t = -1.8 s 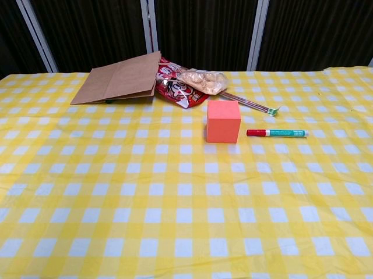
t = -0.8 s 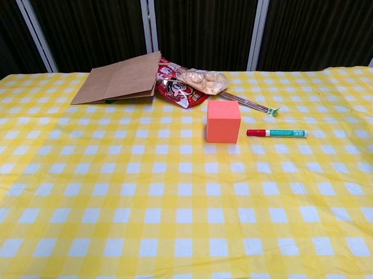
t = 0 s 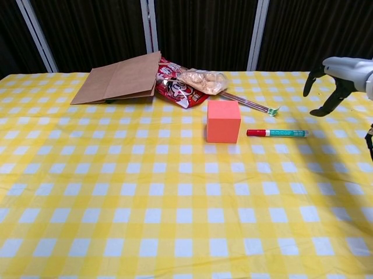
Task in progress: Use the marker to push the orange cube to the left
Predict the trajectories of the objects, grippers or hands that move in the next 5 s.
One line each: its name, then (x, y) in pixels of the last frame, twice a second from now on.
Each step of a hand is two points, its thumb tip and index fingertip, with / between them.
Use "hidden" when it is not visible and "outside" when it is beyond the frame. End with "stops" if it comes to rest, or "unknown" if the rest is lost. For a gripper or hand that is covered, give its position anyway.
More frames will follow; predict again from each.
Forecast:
orange cube: (223, 121) (223, 121) (223, 121) (223, 121) (223, 121) (223, 121) (223, 121) (221, 121) (195, 125) (184, 127) (181, 127)
teal marker with red cap: (277, 133) (277, 133) (277, 133) (277, 133) (275, 131) (277, 120) (280, 112) (268, 119) (243, 123) (241, 127) (254, 122)
robot hand: (311, 113)/(305, 96) (303, 123)/(299, 108) (298, 133)/(295, 118) (296, 138)/(294, 126) (294, 137)/(293, 129) (295, 126)/(296, 119) (297, 117)/(299, 110) (286, 122)/(287, 116) (262, 126)/(262, 120) (259, 130)/(260, 123) (271, 124)/(272, 118)

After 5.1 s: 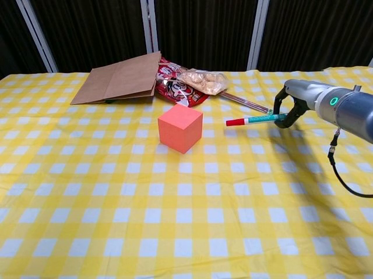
orange cube: (181, 127) (181, 127) (159, 132) (148, 137) (148, 137) (146, 137) (133, 139) (119, 140) stops
teal marker with red cap: (258, 120) (241, 119) (214, 127) (202, 138) (224, 133) (211, 134) (183, 141) (176, 143) (215, 141) (258, 142) (288, 149)
robot hand: (275, 122)/(276, 116) (259, 121)/(259, 115) (233, 128)/(233, 122) (221, 138)/(221, 131) (243, 135)/(243, 128) (230, 136)/(232, 130) (204, 144)/(206, 137) (197, 144)/(199, 138) (235, 140)/(236, 134) (278, 140)/(278, 133) (312, 142)/(303, 128)

